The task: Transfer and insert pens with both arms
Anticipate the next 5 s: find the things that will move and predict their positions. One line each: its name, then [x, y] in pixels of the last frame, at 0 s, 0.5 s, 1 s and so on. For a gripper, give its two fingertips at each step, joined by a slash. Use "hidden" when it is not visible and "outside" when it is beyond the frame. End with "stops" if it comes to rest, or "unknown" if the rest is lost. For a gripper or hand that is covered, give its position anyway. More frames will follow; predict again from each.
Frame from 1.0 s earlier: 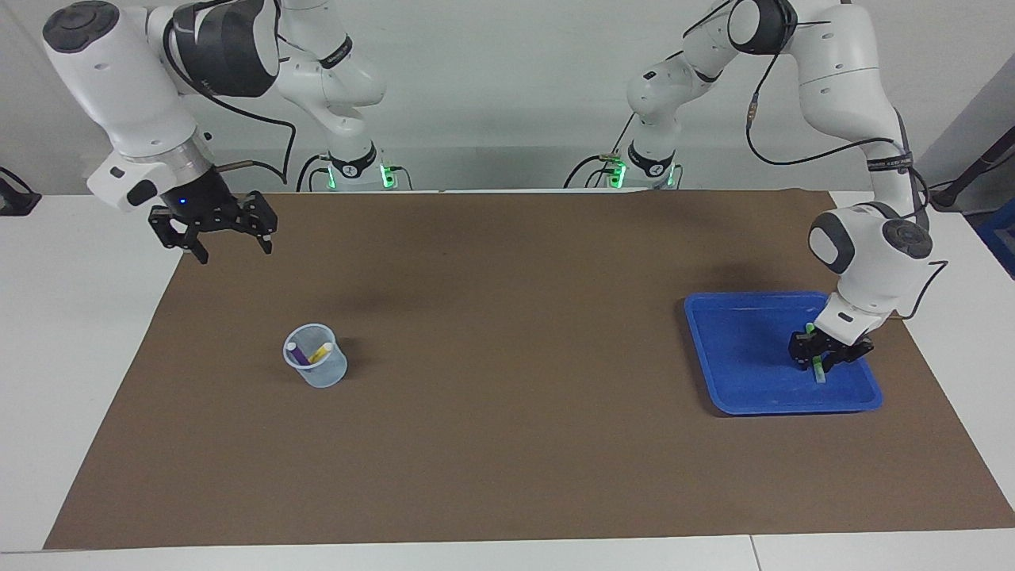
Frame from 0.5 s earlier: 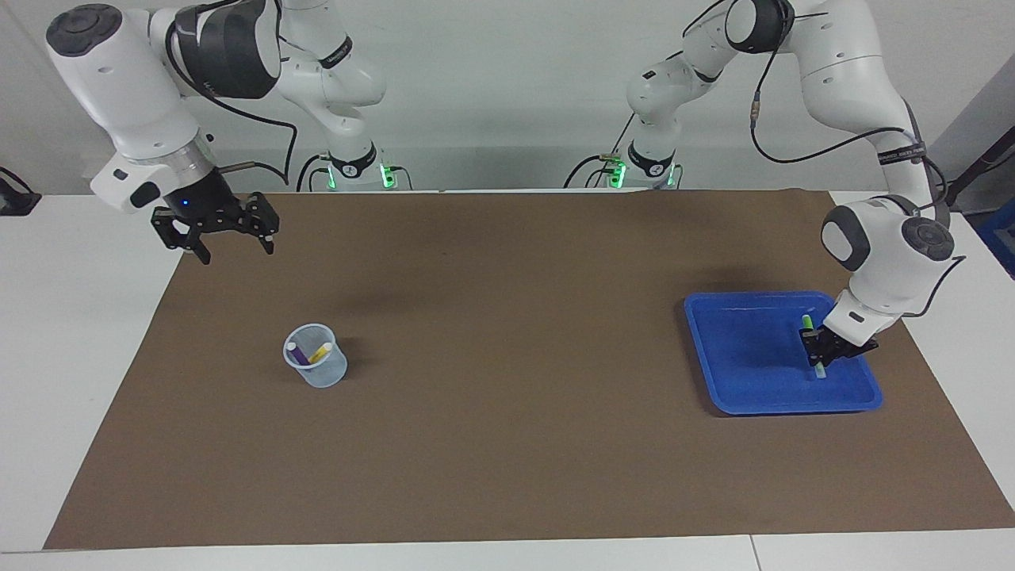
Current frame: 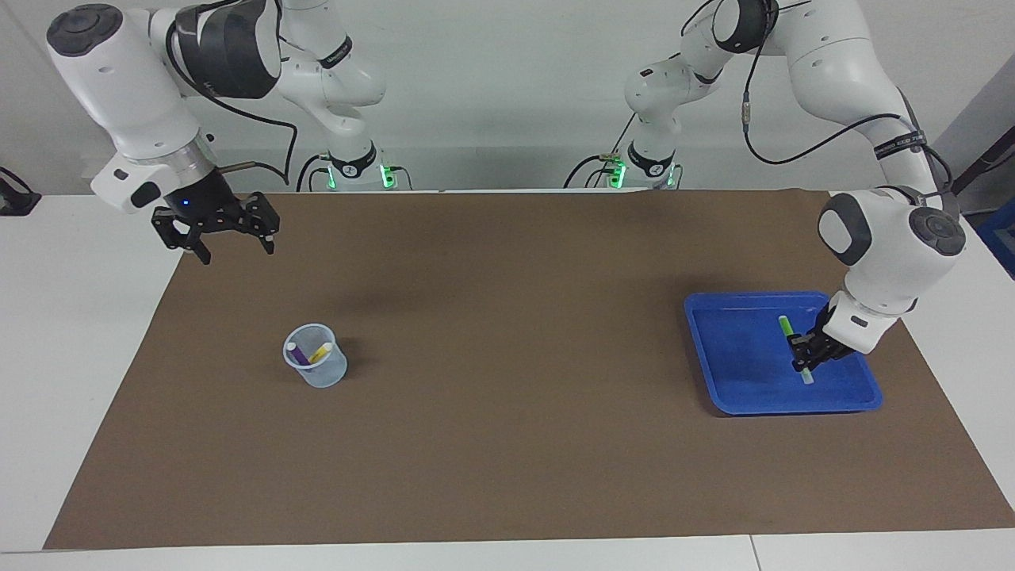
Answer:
green pen: [796, 349] [718, 335] [621, 310] [553, 297] [455, 276] [447, 285] [446, 290] [445, 292] [443, 292] [436, 295] [374, 305]
robot's left gripper: [792, 371]/[800, 369] [741, 352]/[746, 347] [634, 326]/[636, 320] [542, 307]/[542, 299] [466, 289]/[465, 283] [463, 299]/[462, 293] [461, 305]/[459, 299] [459, 306]/[457, 300] [458, 306]/[456, 300] [463, 311]/[455, 287] [492, 307]/[481, 275]
robot's right gripper: [210, 259]/[269, 250] [247, 256]/[297, 242] [310, 260]/[350, 239] [359, 274]/[392, 251] [398, 299]/[433, 278] [401, 299]/[429, 281] [410, 296]/[428, 284] [417, 291]/[426, 285] [418, 290]/[425, 285] [410, 292]/[417, 287] [358, 299]/[368, 295]

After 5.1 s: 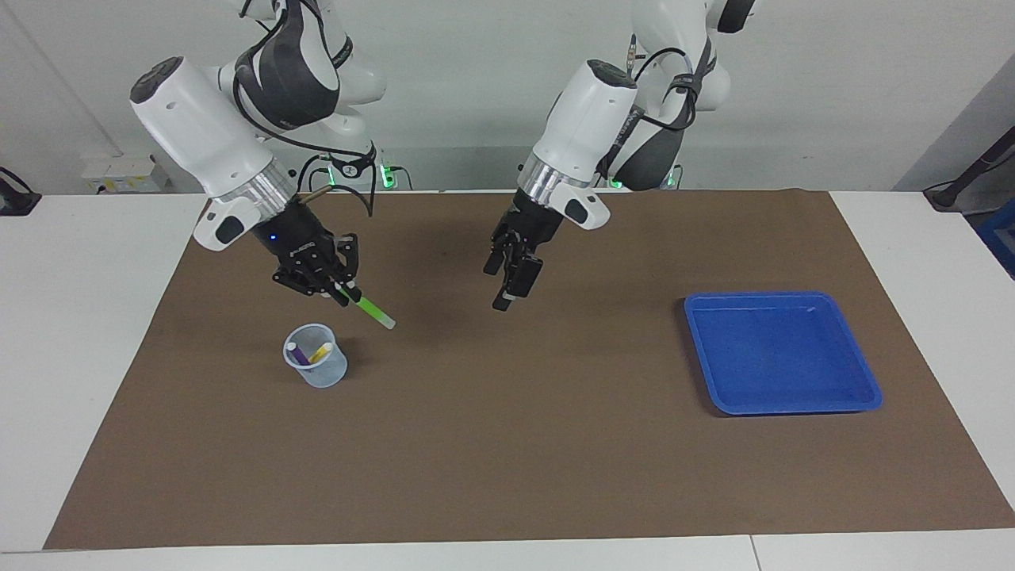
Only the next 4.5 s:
green pen: [366, 306] [298, 331] [303, 350] [308, 356] stops
robot's left gripper: [500, 308]/[489, 276] [616, 321]/[608, 286] [665, 308]/[673, 275] [727, 283]/[759, 261] [728, 261]/[769, 246] [723, 244]/[769, 235] [718, 230]/[769, 229] [718, 229]/[768, 229] [707, 224]/[759, 226] [708, 223]/[760, 225]
robot's right gripper: [348, 302]/[357, 299] [279, 327]/[290, 324] [279, 339]/[290, 337] [290, 349]/[303, 346] [258, 336]/[309, 327] [205, 284]/[262, 277] [207, 244]/[264, 238] [233, 234]/[290, 226] [234, 220]/[292, 212] [239, 207]/[296, 199]

